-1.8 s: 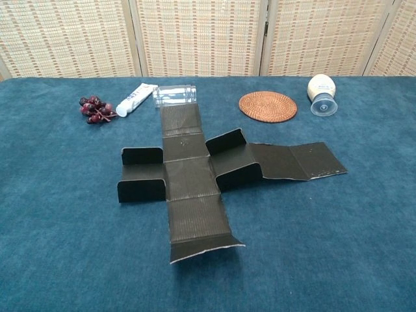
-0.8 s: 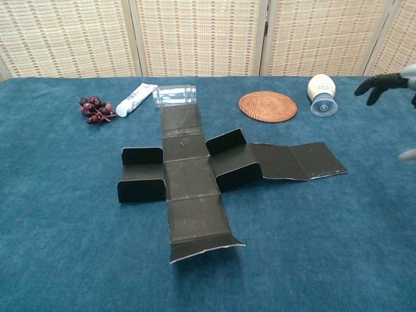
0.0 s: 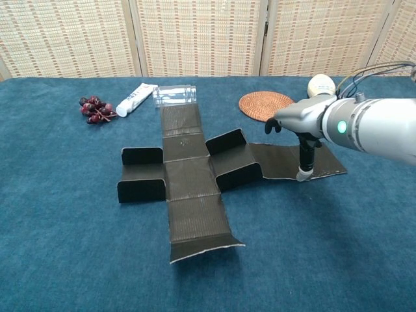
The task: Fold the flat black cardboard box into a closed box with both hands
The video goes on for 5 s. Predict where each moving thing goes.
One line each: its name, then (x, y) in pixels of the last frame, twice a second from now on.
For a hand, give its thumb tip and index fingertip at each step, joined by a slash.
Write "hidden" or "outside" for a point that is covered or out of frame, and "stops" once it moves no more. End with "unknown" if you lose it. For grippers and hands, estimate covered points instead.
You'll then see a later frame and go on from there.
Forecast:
left robot hand: outside outside outside outside outside (37, 179)/(73, 114) (79, 185)/(117, 123) (96, 188)/(135, 129) (111, 189)/(149, 129) (122, 188)/(157, 125) (132, 188)/(163, 122)
right robot hand: (299, 179)/(267, 133) (290, 182)/(260, 138) (282, 185)/(253, 143) (279, 186)/(250, 144) (275, 183)/(250, 142) (275, 185)/(249, 143) (274, 186)/(248, 143) (275, 186)/(248, 143) (275, 185)/(248, 142) (274, 184)/(246, 141) (270, 176)/(236, 136)

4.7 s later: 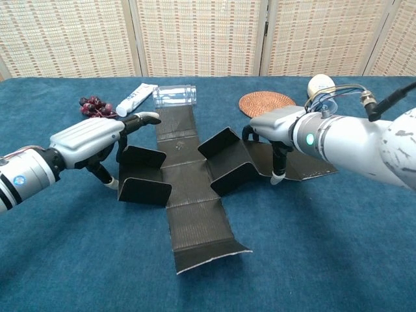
black cardboard box: (207, 180) (206, 181) (205, 183) (202, 188) (200, 189) (198, 189) (195, 191) (186, 192) (168, 172) (148, 135) (142, 104)
left robot hand: (125, 187)/(160, 122) (136, 190)/(165, 122) (146, 192)/(166, 125) (148, 203)/(172, 137) (153, 208)/(172, 140) (156, 210)/(172, 147) (156, 213)/(169, 154) (148, 214)/(160, 157) (132, 196)/(142, 144) (113, 160)/(119, 119) (107, 127)/(113, 96)
right robot hand: (273, 183)/(245, 140) (267, 171)/(229, 133) (258, 155)/(208, 126) (242, 148)/(185, 126) (238, 146)/(175, 130) (240, 147)/(176, 132) (239, 149)/(176, 129) (234, 147)/(174, 111) (258, 124)/(208, 63) (288, 118)/(249, 36) (265, 142)/(234, 49)

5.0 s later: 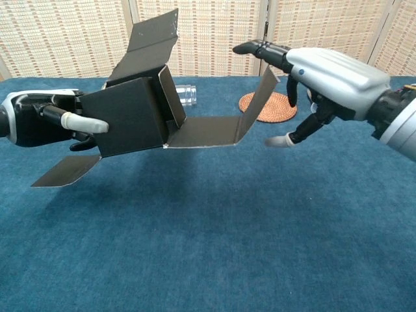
black cardboard box: (142, 104) (148, 107) (150, 111) (152, 132) (155, 157) (156, 173) (151, 172) stops
left robot hand: (107, 127)/(113, 96) (116, 127)/(121, 96) (119, 133)/(125, 98) (125, 157)/(132, 113) (130, 187)/(138, 135) (127, 207)/(141, 151) (125, 207)/(137, 153) (126, 209)/(138, 155) (127, 211)/(140, 155) stops
right robot hand: (265, 142)/(234, 49) (233, 133)/(202, 25) (216, 116)/(187, 4) (207, 137)/(164, 39) (208, 167)/(153, 90) (205, 191)/(146, 128) (199, 190)/(138, 133) (189, 183)/(128, 125) (188, 181)/(128, 132) (184, 182)/(140, 153) (183, 183)/(159, 169)

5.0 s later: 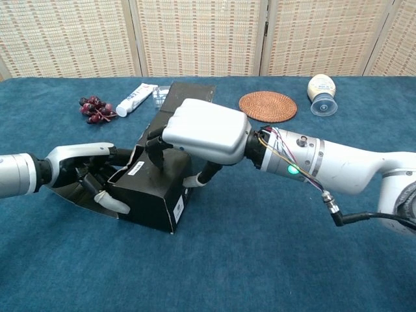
black cardboard box: (150, 172) (149, 172) (150, 171) (153, 171) (154, 170) (156, 165) (151, 161) stops
left robot hand: (129, 210)/(142, 154) (128, 211)/(142, 155) (128, 212)/(142, 154) (128, 211)/(142, 153) (130, 210)/(143, 152) (132, 204)/(143, 147) (133, 192)/(140, 131) (107, 192)/(125, 125) (60, 169)/(75, 96) (37, 155)/(51, 79) (27, 149)/(40, 72)
right robot hand: (183, 183)/(159, 169) (183, 186)/(158, 170) (183, 191)/(162, 175) (185, 195)/(166, 180) (189, 194)/(167, 177) (199, 183)/(147, 153) (214, 161)/(155, 102) (252, 152)/(210, 71) (232, 197)/(221, 126) (201, 203)/(207, 140) (176, 204)/(189, 143)

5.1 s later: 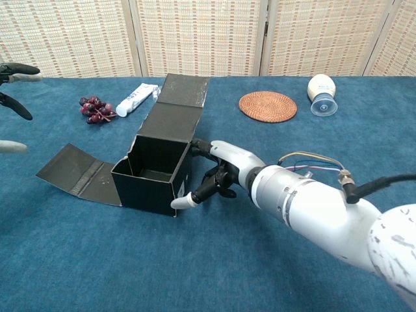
black cardboard box: (149, 159) (142, 158) (143, 145) (163, 110) (172, 74) (156, 74) (149, 85) (141, 95) (138, 107) (134, 108) (132, 104)
left robot hand: (26, 148)/(39, 71) (17, 143)/(30, 65) (8, 131)/(14, 52) outside outside (51, 86)/(31, 27) (55, 60)/(31, 3) (73, 43)/(60, 0) (92, 61)/(107, 0) (97, 79)/(132, 17) (100, 75)/(142, 46)
right robot hand: (172, 205)/(185, 144) (156, 205)/(173, 144) (155, 190)/(171, 134) (175, 142)/(195, 107) (189, 103)/(208, 91) (178, 108)/(194, 96) (170, 124)/(189, 103) (162, 137)/(184, 114) (158, 144)/(179, 113) (153, 143)/(174, 111) (150, 141)/(172, 109)

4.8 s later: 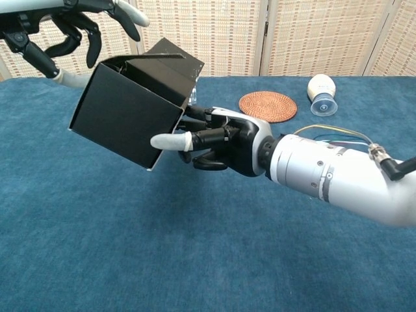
black cardboard box: (133, 106) (132, 101) (130, 100) (125, 108) (130, 118) (146, 113) (147, 126) (146, 144) (150, 158) stops
left robot hand: (96, 81)/(138, 40) (104, 67)/(146, 55) (109, 59)/(148, 72) (100, 64)/(128, 90) (99, 80)/(123, 102) (83, 122)/(133, 97) (36, 114)/(86, 57) (2, 104)/(44, 32) (4, 123)/(40, 50) (28, 160)/(62, 94) (66, 181)/(95, 123)
right robot hand: (151, 141)/(172, 109) (149, 142)/(170, 109) (147, 144)/(168, 110) (146, 150)/(165, 112) (150, 158)/(167, 114) (165, 147)/(180, 105) (165, 163)/(176, 115) (161, 183)/(170, 129) (176, 192)/(183, 135) (216, 160)/(220, 111) (254, 103)/(256, 65)

